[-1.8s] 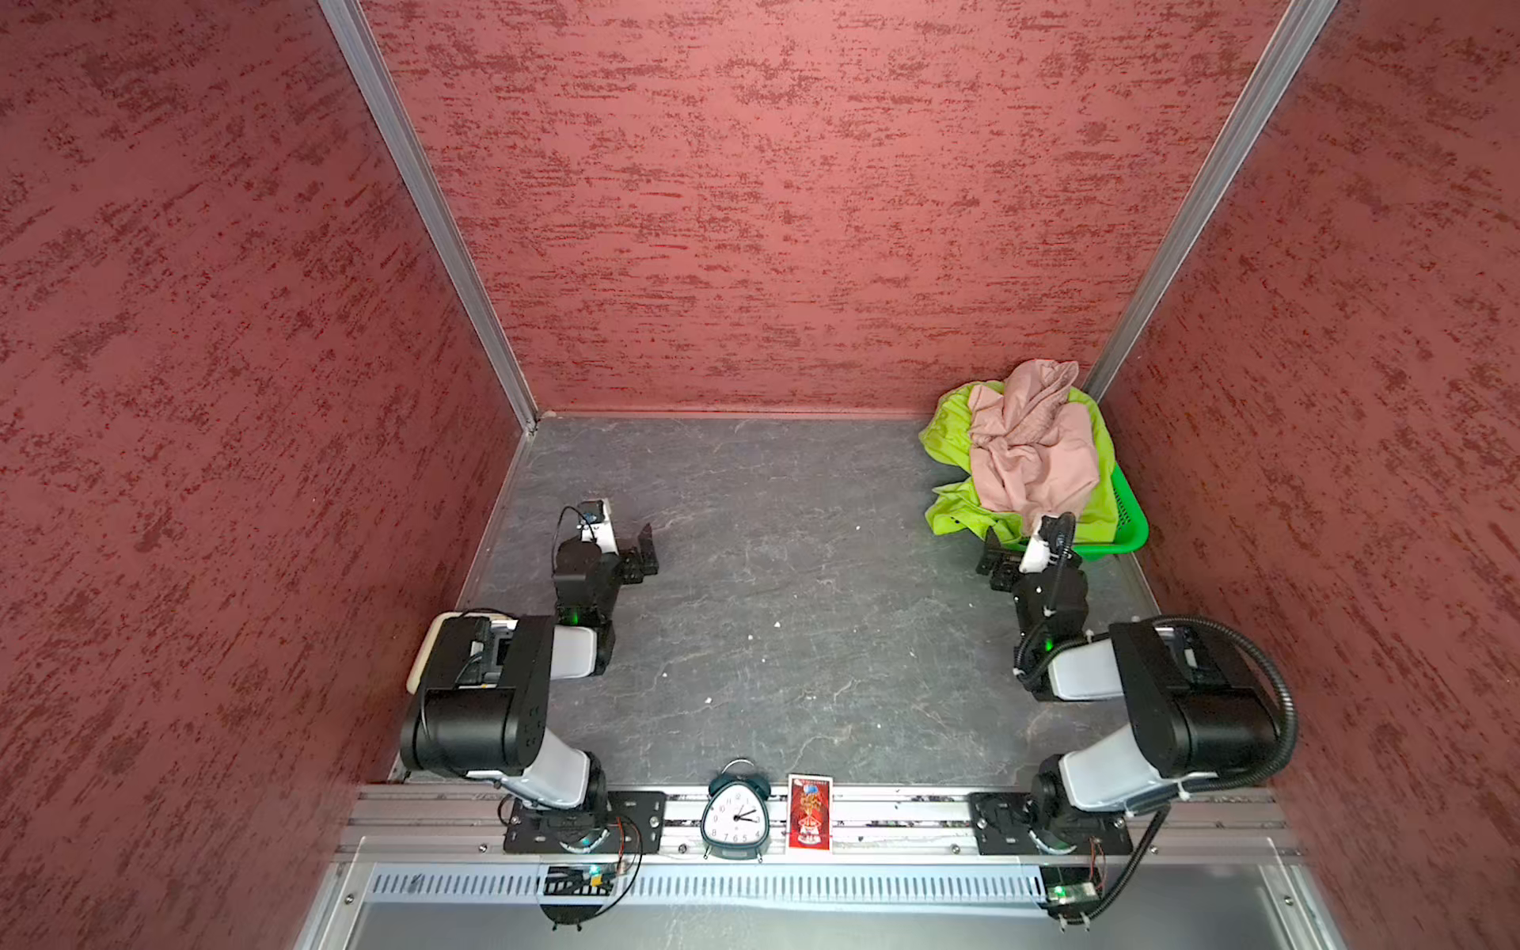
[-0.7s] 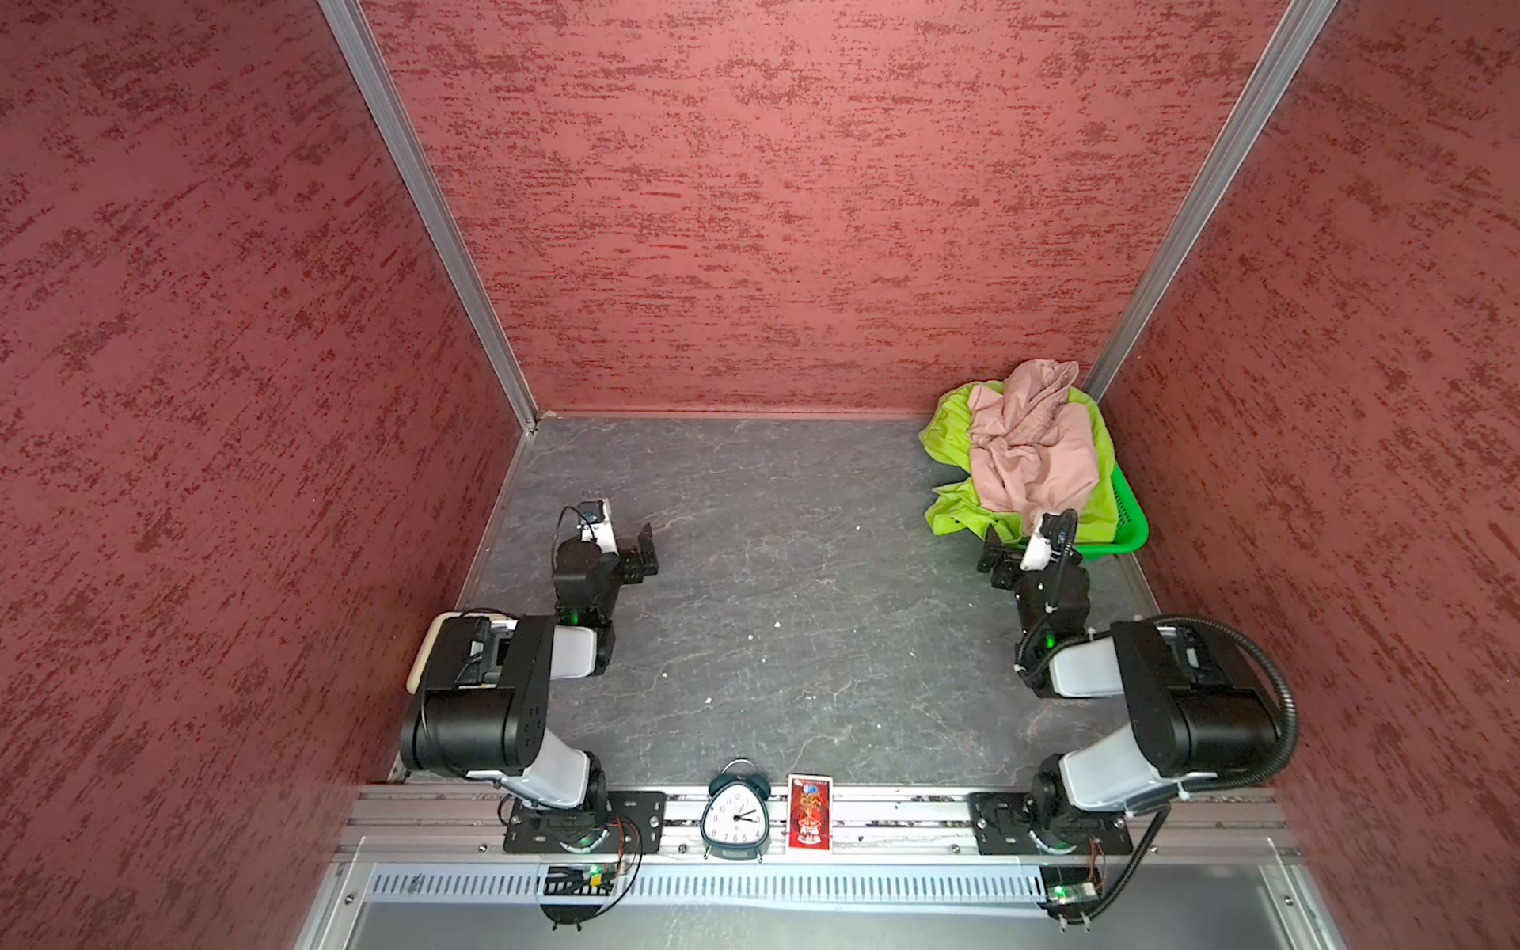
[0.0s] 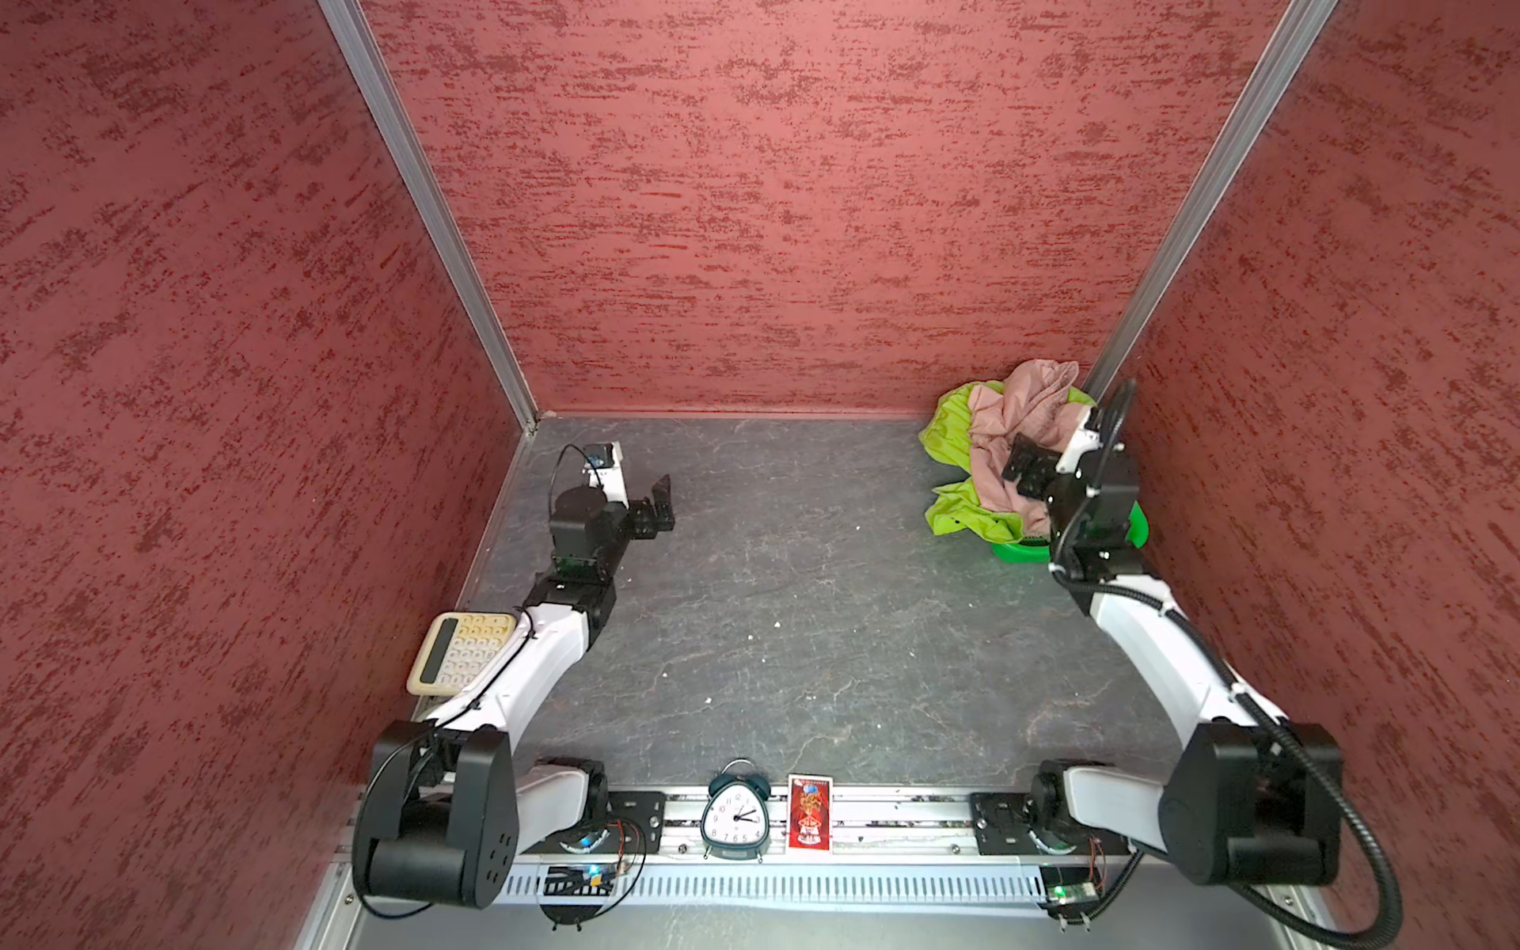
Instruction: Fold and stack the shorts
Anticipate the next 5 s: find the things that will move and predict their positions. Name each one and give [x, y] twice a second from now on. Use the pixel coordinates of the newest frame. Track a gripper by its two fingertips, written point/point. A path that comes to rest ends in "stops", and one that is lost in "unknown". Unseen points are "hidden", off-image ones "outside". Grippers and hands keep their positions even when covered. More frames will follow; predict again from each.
pink shorts: [1031, 444] [1031, 444] [1031, 444] [1022, 416] [1014, 387] [869, 462] [724, 537] [724, 541] [724, 541] [722, 541] [715, 552]
robot's left gripper: [609, 481]/[667, 479] [644, 494]/[699, 494] [644, 520]/[698, 521] [646, 526]/[699, 525] [649, 524]/[702, 523] [602, 490]/[667, 497] [608, 504]/[672, 509] [655, 524]/[711, 530] [700, 545]/[754, 558] [690, 540]/[739, 551] [671, 516]/[671, 516]
robot's right gripper: [1019, 437]/[1078, 454] [1030, 396]/[1085, 413] [1013, 409]/[1052, 421] [1040, 377]/[1040, 377] [1045, 231]/[1046, 231] [899, 244]/[899, 243] [766, 399]/[766, 399] [770, 416]/[798, 416] [834, 464]/[875, 455] [786, 612]/[817, 594] [788, 596]/[788, 596]

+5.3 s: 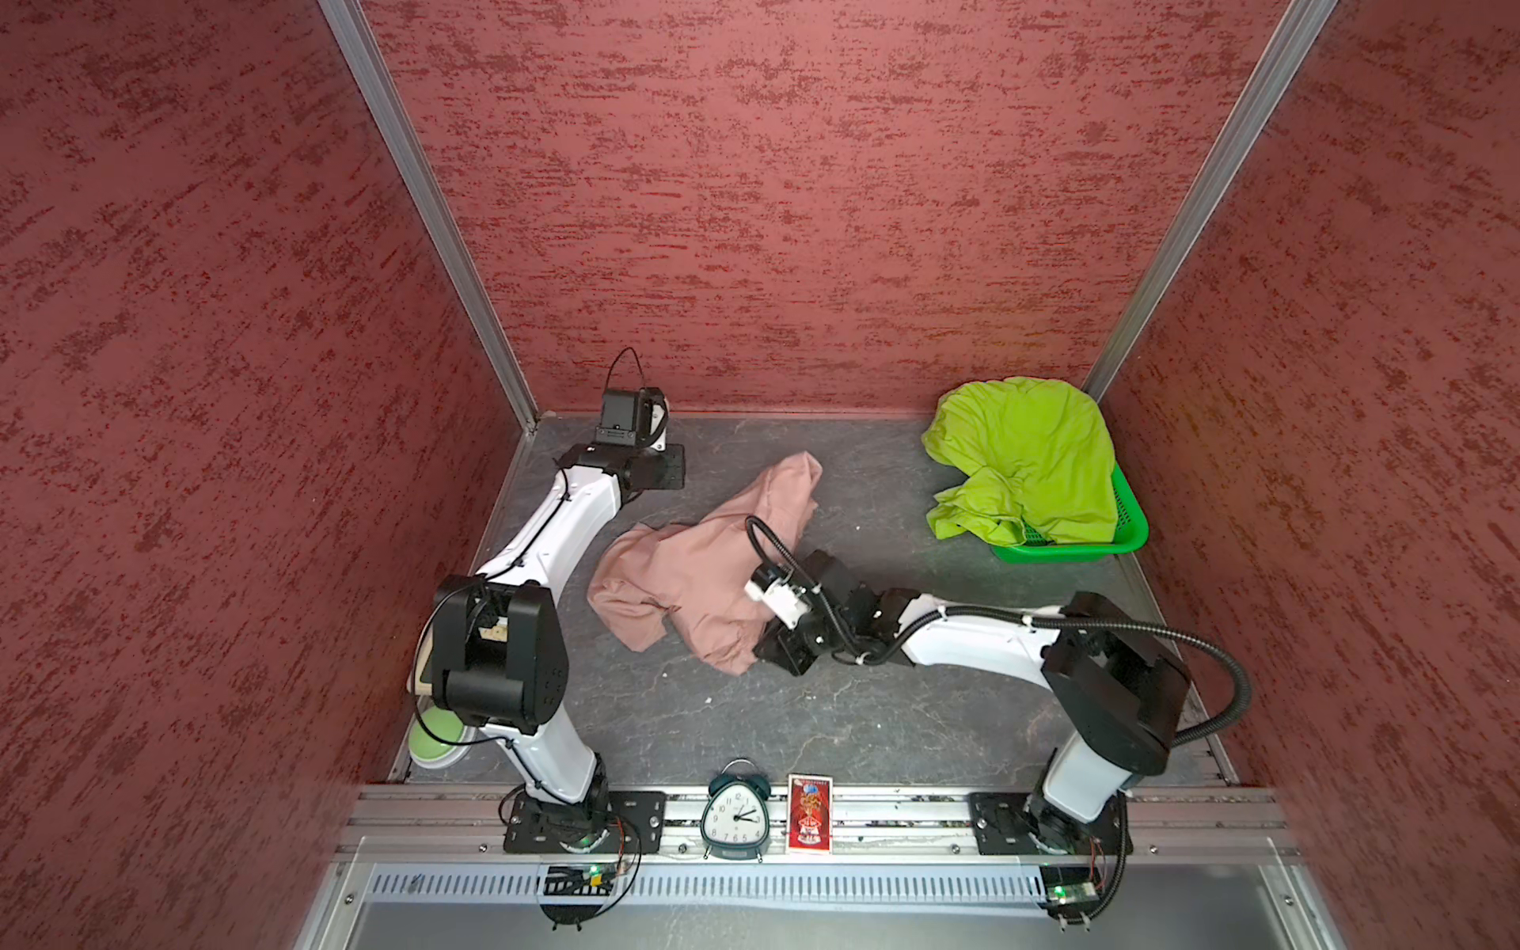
pink shorts: [708, 568] [713, 577] [718, 586] [722, 592] [720, 581] [728, 566] [726, 560] [722, 558] [715, 553] [710, 541] [717, 533]
robot's left gripper: [668, 465]/[672, 465] [649, 525]/[704, 519] [641, 587]/[694, 568] [635, 586]/[688, 566] [637, 587]/[690, 569] [695, 623]/[752, 632] [700, 677]/[759, 698] [689, 686]/[748, 703] [704, 690]/[729, 697] [713, 661]/[716, 662] [697, 587]/[701, 587]
robot's right gripper: [756, 651]/[763, 644] [756, 568]/[783, 549] [780, 648]/[812, 630] [728, 629]/[735, 625] [707, 482]/[711, 481] [752, 477]/[786, 467] [860, 603]/[893, 596] [826, 586]/[857, 577] [812, 566]/[823, 562] [822, 548]/[822, 547] [807, 611]/[835, 588]

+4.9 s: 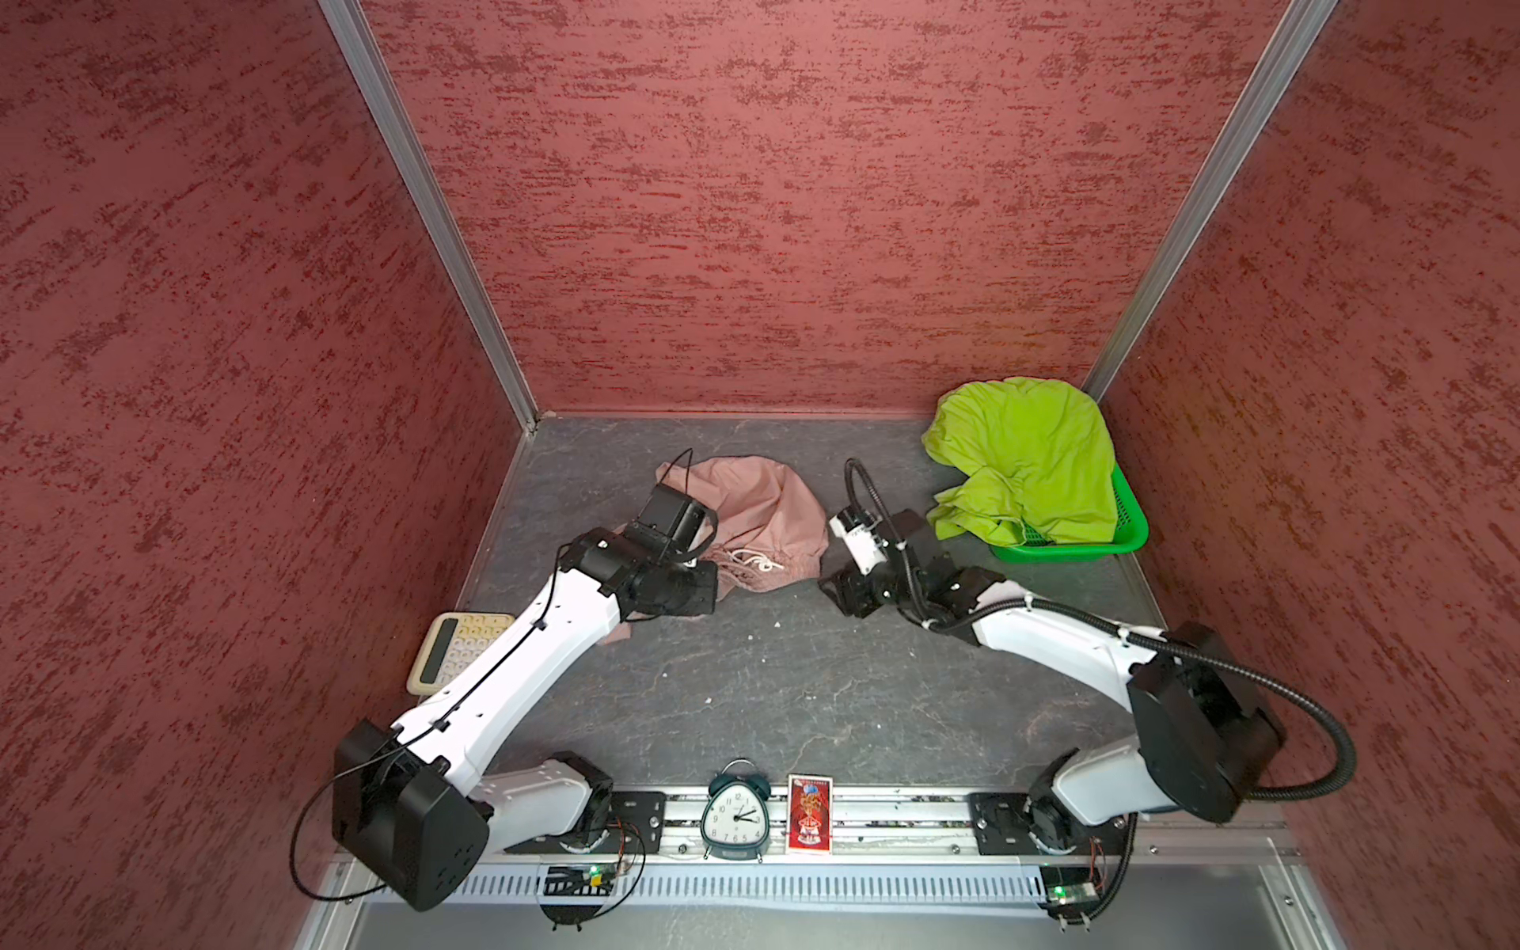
pink shorts: [720, 532] [708, 537] [700, 535] [685, 532] [679, 530] [677, 527] [677, 522] [658, 515] [741, 539] [760, 560] [767, 551]
robot's left gripper: [701, 597]/[705, 597] [683, 562]/[687, 562] [664, 561]/[668, 561] [651, 541]/[655, 541] [646, 527]/[650, 527] [642, 518]/[646, 518] [640, 520]/[644, 520] [632, 483]/[636, 483] [684, 519]/[709, 523] [669, 560]/[723, 567] [702, 618]/[755, 647]
robot's right gripper: [818, 585]/[845, 568] [788, 616]/[820, 585] [760, 600]/[784, 571] [766, 581]/[777, 569] [763, 639]/[791, 588] [747, 619]/[772, 576] [732, 577]/[741, 566] [791, 479]/[793, 478] [830, 471]/[832, 470] [833, 506]/[835, 505] [842, 511]/[843, 511]

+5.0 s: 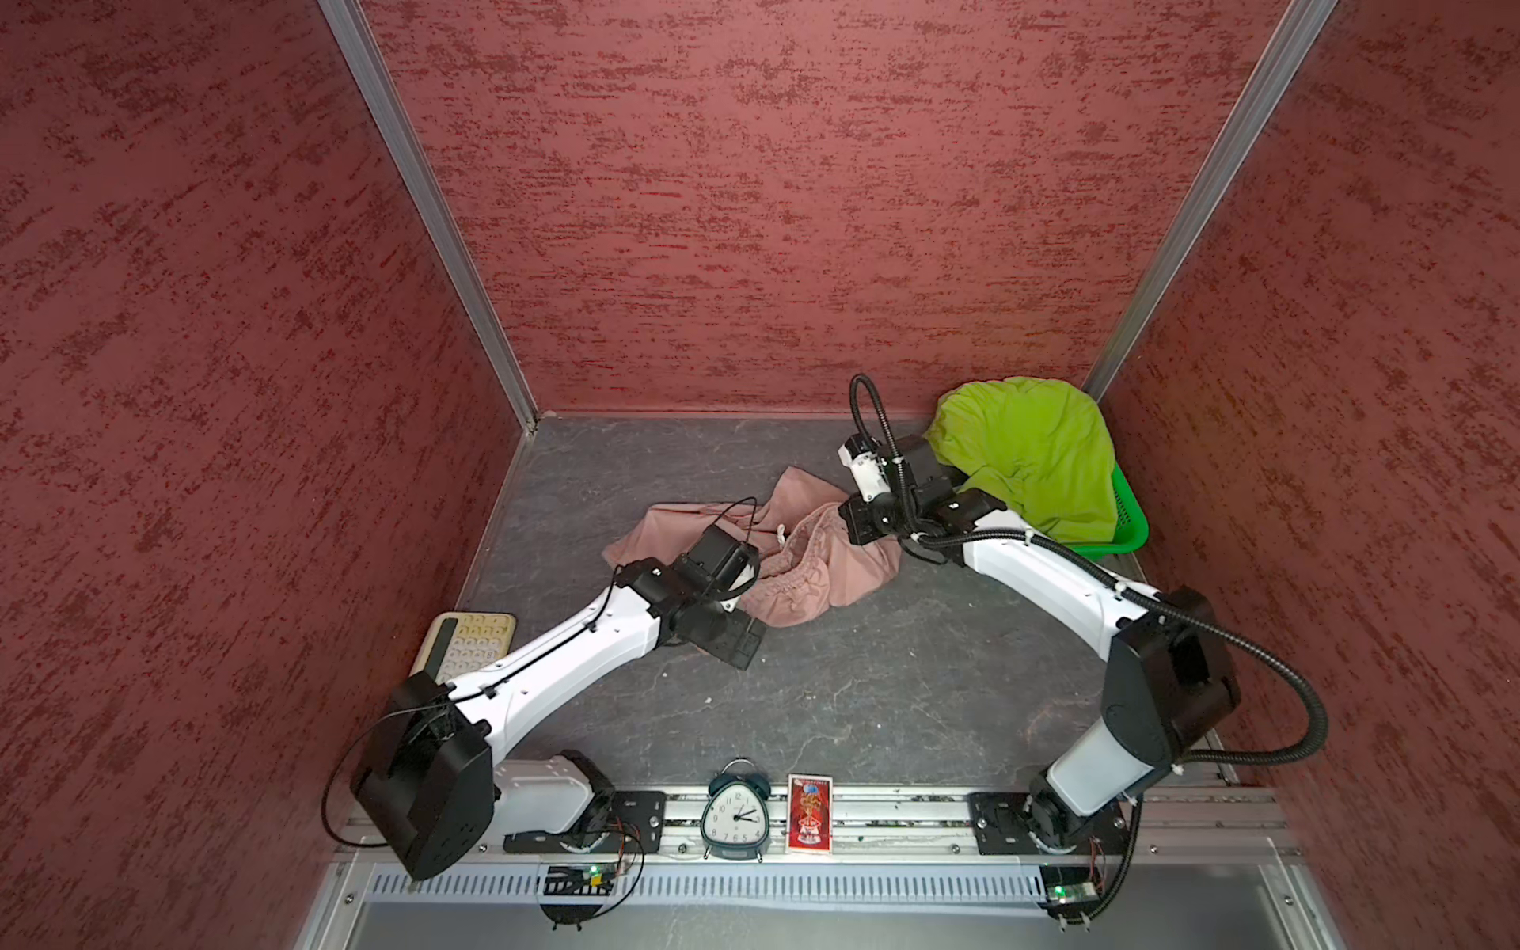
pink shorts: [767, 551] [767, 551] [765, 551] [761, 526] [794, 473] [768, 407] [760, 409] [776, 458] [792, 508] [796, 445] [786, 365]
robot's left gripper: [702, 618]/[755, 647] [709, 621]/[762, 649] [722, 616]/[730, 620] [710, 534]/[712, 534] [679, 416]/[682, 417] [663, 353]/[665, 353] [644, 318]/[646, 319] [657, 359]/[659, 360] [631, 343]/[633, 343] [671, 331]/[673, 332] [629, 261]/[631, 261]
robot's right gripper: [842, 511]/[843, 511] [841, 508]/[842, 507] [845, 507]/[846, 507] [880, 487]/[881, 487] [911, 384]/[913, 384] [871, 308]/[873, 307] [906, 322]/[907, 321] [935, 341]/[936, 340] [965, 290]/[967, 290] [925, 280]/[927, 280] [909, 245]/[911, 244]

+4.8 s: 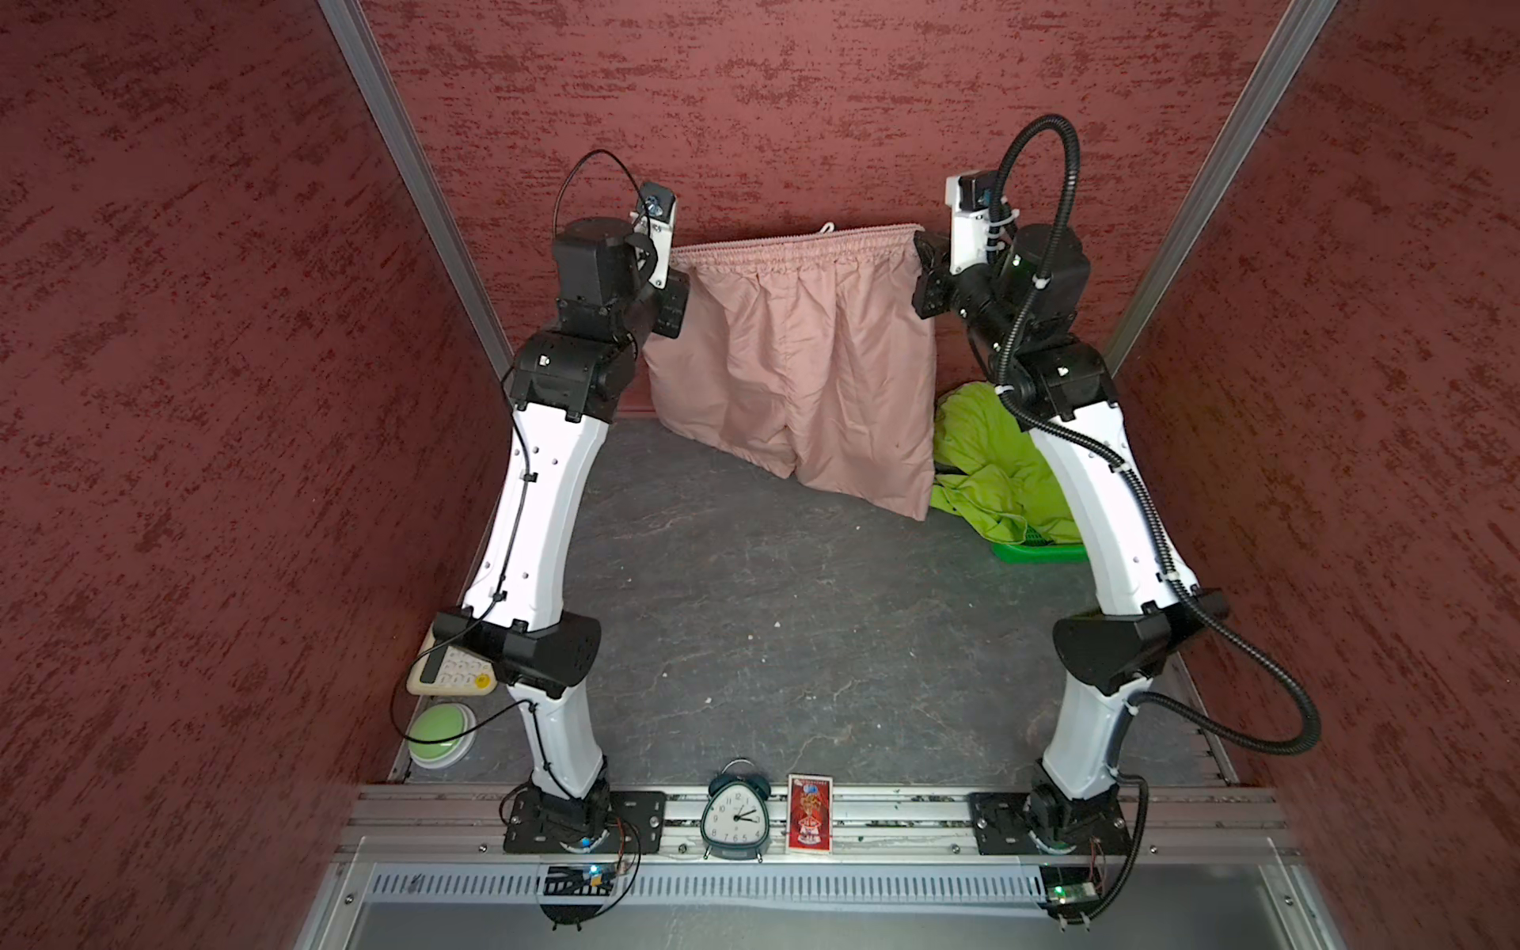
pink shorts: [798, 363] [768, 367] [762, 432] [738, 537] [720, 582] [720, 582] [720, 582] [774, 575] [812, 570] stops
robot's left gripper: [653, 263]/[656, 264] [624, 276]/[626, 277] [627, 377]/[629, 377] [579, 564]/[642, 556] [595, 563]/[659, 550] [618, 581]/[677, 565] [617, 582]/[677, 566] [624, 579]/[682, 563] [639, 595]/[693, 577] [652, 616]/[691, 597] [667, 605]/[669, 604]
robot's right gripper: [928, 234]/[929, 233] [882, 242]/[883, 241] [891, 349]/[892, 348] [922, 534]/[941, 526] [846, 514]/[880, 504] [767, 494]/[801, 487] [745, 480]/[760, 480] [828, 492]/[828, 492] [869, 475]/[901, 479] [838, 450]/[871, 447] [810, 472]/[840, 470]

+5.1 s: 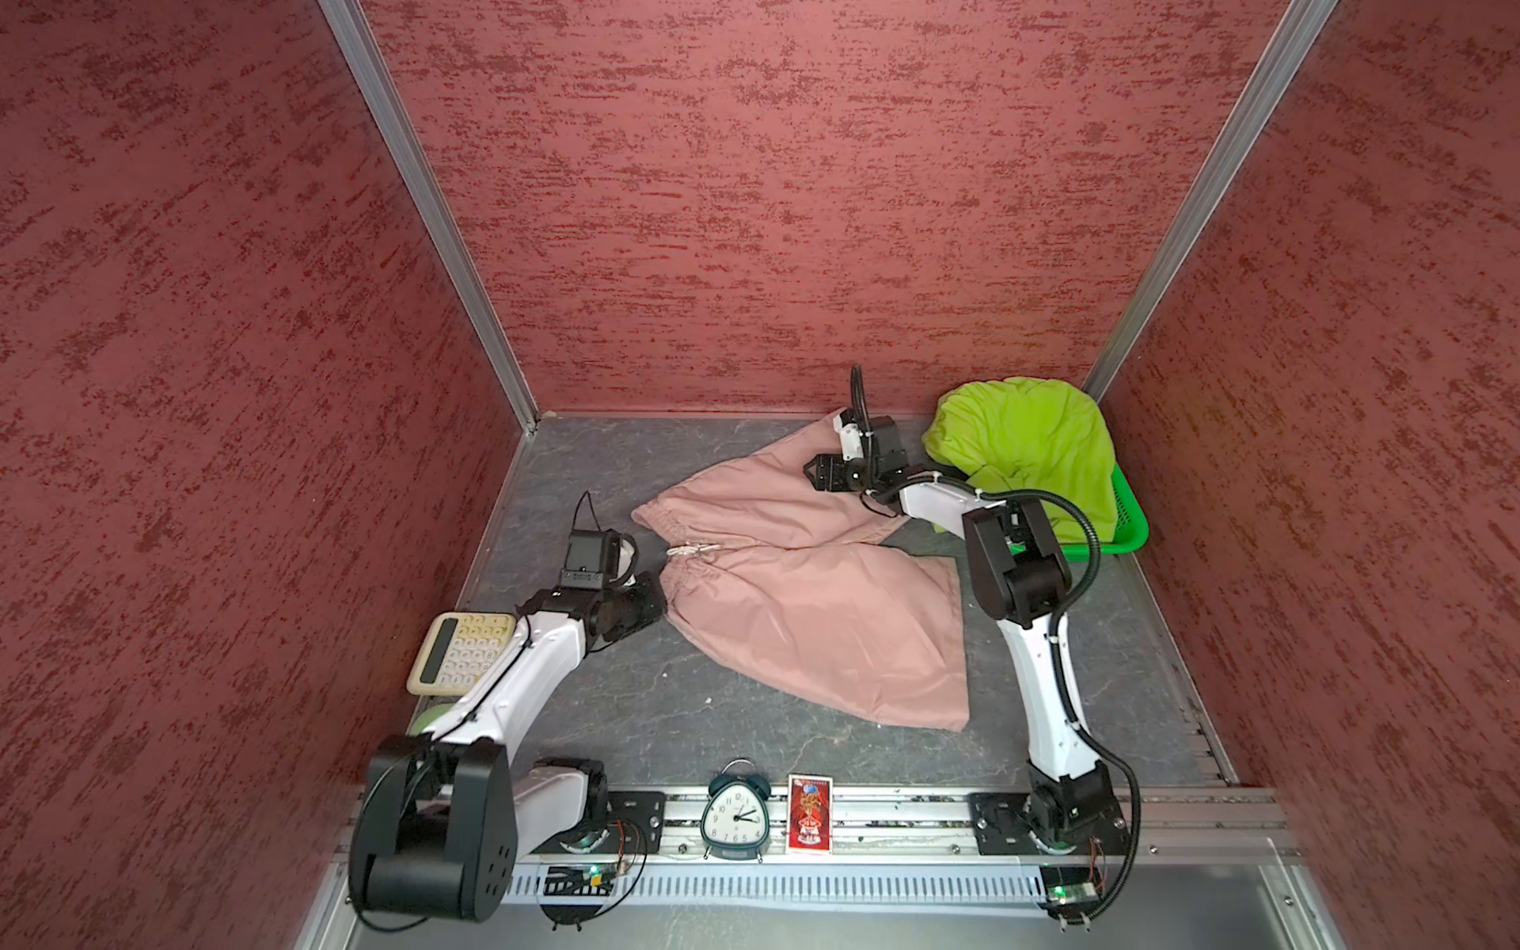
pink shorts: [812, 572] [803, 580] [800, 582] [800, 582] [777, 575] [760, 570] stops
robot's left gripper: [662, 604]/[664, 603] [641, 642]/[659, 629] [631, 562]/[679, 535] [666, 531]/[708, 510] [625, 531]/[666, 506] [649, 528]/[691, 507] [647, 541]/[690, 519] [646, 540]/[689, 519] [626, 538]/[673, 515] [603, 634]/[644, 592] [611, 671]/[644, 619]
robot's right gripper: [809, 466]/[839, 466] [821, 436]/[851, 444] [824, 428]/[855, 435] [844, 447]/[876, 455] [889, 459]/[923, 466] [868, 512]/[889, 522] [861, 493]/[869, 498] [873, 475]/[875, 476] [898, 504]/[937, 506] [906, 654]/[949, 668] [889, 702]/[931, 728]

